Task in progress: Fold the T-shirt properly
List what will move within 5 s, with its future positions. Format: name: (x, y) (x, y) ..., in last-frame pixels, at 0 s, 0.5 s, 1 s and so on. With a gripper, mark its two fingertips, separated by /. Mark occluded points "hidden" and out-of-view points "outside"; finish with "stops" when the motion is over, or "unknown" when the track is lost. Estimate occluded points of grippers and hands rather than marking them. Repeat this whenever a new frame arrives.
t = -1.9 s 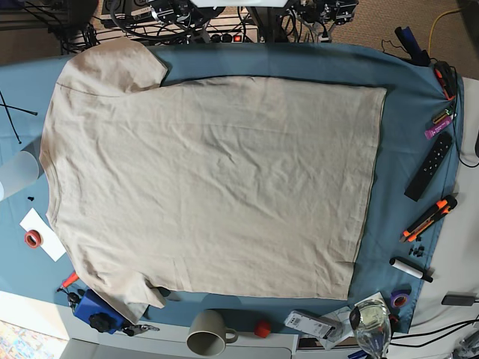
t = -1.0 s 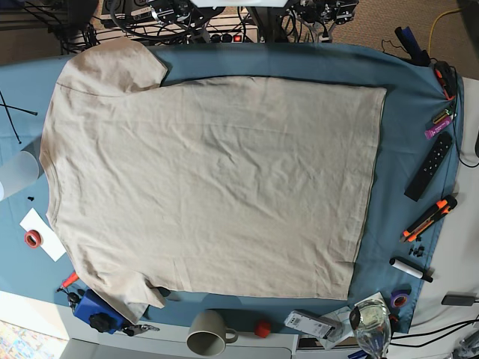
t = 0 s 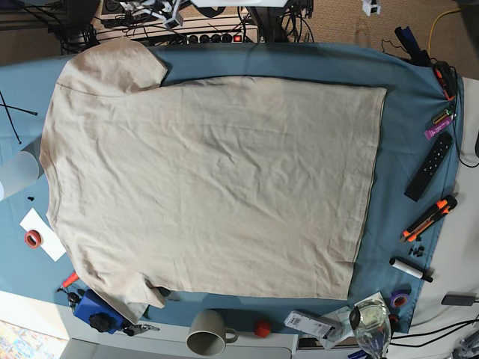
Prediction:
robot's left gripper: outside outside outside outside outside outside (366, 12)/(365, 11) (366, 22)/(366, 22) (362, 56)/(360, 55) (393, 96)/(373, 94) (384, 97)/(366, 98)
robot's right gripper: outside outside (58, 32)/(48, 33) (60, 50)/(50, 50) (75, 54)/(69, 53) (58, 54)/(45, 52) (74, 60)/(64, 55) (98, 69)/(88, 65) (107, 63)/(97, 59) stops

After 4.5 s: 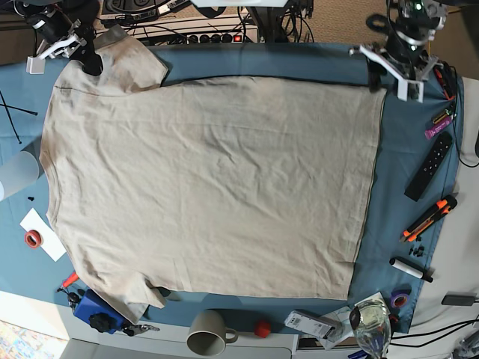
beige T-shirt: (204, 182) (204, 182) (204, 182) (204, 182) (204, 182) (203, 182) (203, 178) (210, 163) (218, 166) (216, 171) (214, 181)
robot's left gripper: (393, 96)/(373, 94) (384, 97)/(366, 98) (405, 101)/(388, 103) (405, 114)/(388, 121) (386, 104)/(372, 111) (367, 100)/(358, 105) (357, 98)/(356, 98) (383, 77)/(381, 77) (401, 84)/(400, 84) (402, 95)/(401, 95) (406, 117)/(404, 117)
robot's right gripper: (107, 63)/(97, 59) (107, 62)/(97, 59) (107, 62)/(97, 59) (107, 62)/(97, 59) (107, 62)/(97, 59) (105, 61)/(98, 59) (102, 60)/(102, 60) (92, 42)/(92, 42) (80, 64)/(79, 64) (76, 80)/(75, 80) (84, 105)/(84, 105)

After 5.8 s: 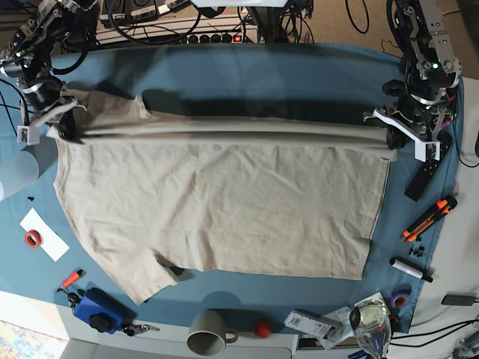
beige T-shirt: (212, 197) (211, 200) (209, 204) (209, 207) stops
robot's left gripper: (397, 149)/(395, 149) (397, 162)/(396, 163) (381, 188)/(380, 188) (374, 208)/(372, 208) (374, 204)/(373, 204) (383, 210)/(372, 211) (393, 206)/(373, 207) (397, 182)/(380, 185) (387, 174)/(371, 178) (376, 172)/(361, 177) (376, 172)/(360, 176)
robot's right gripper: (74, 129)/(74, 129) (89, 153)/(89, 153) (82, 160)/(81, 160) (80, 165)/(80, 165) (84, 189)/(84, 189) (84, 194)/(74, 192) (77, 203)/(67, 201) (63, 193)/(53, 189) (67, 176)/(58, 172) (51, 141)/(44, 136) (50, 128)/(41, 122)

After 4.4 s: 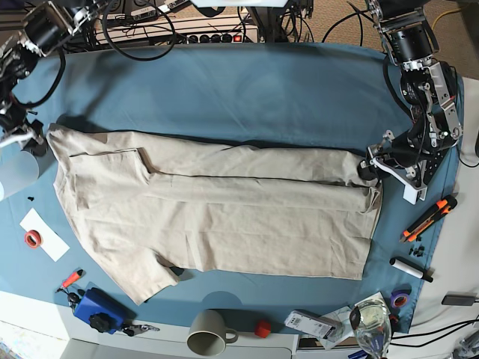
beige T-shirt: (209, 209) (209, 209) (209, 209) (209, 209) (211, 205) (212, 199) (216, 192) (221, 169) (223, 152) (222, 144) (222, 141)
robot's left gripper: (377, 173)/(362, 177) (376, 172)/(360, 177) (376, 171)/(361, 176) (369, 170)/(367, 171) (379, 169)/(377, 169) (378, 161)/(376, 161) (383, 146)/(381, 146) (399, 124)/(397, 124) (404, 97)/(402, 97) (403, 88)/(401, 88) (414, 95)/(402, 94)
robot's right gripper: (49, 148)/(42, 143) (50, 128)/(42, 123) (74, 133)/(65, 128) (76, 132)/(74, 131) (65, 128)/(63, 127) (64, 125)/(62, 124) (66, 122)/(64, 121) (56, 103)/(54, 102) (62, 80)/(59, 80) (61, 77)/(59, 76) (60, 78)/(56, 77)

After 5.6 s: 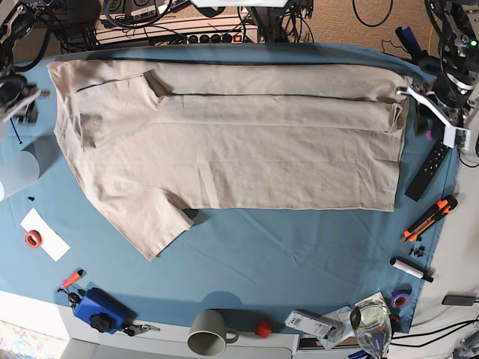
robot's left gripper: (433, 142)/(418, 140) (433, 156)/(418, 155) (432, 156)/(417, 154) (432, 155)/(417, 153) (431, 151)/(416, 149) stops
robot's right gripper: (35, 120)/(30, 120) (59, 178)/(43, 177) (96, 236)/(81, 236) (121, 227)/(106, 229) (127, 223)/(112, 225) (119, 216)/(114, 217) (103, 201)/(102, 201) (108, 186)/(107, 186) (116, 179)/(103, 182) (100, 238)/(87, 239) (107, 211)/(89, 210)

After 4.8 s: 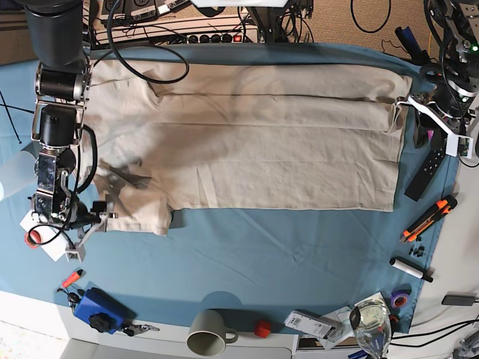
beige T-shirt: (222, 138) (222, 138) (222, 138) (222, 138) (222, 138) (222, 138) (222, 138) (222, 135) (224, 129) (227, 122) (226, 114)
robot's left gripper: (432, 150)/(417, 148) (430, 158)/(416, 158) (404, 197)/(385, 195) (398, 204)/(380, 202) (387, 201)/(376, 200) (381, 199)/(380, 199) (377, 192)/(376, 192) (393, 195)/(391, 195) (396, 186)/(394, 186) (397, 176)/(395, 175) (391, 162)/(389, 161)
robot's right gripper: (106, 216)/(88, 215) (116, 208)/(99, 208) (119, 207)/(101, 206) (119, 206)/(101, 206) (118, 205)/(104, 205) (111, 204)/(110, 204) (104, 229)/(102, 229) (92, 222)/(91, 222) (83, 194)/(82, 194) (77, 174)/(76, 174) (68, 152)/(67, 152)

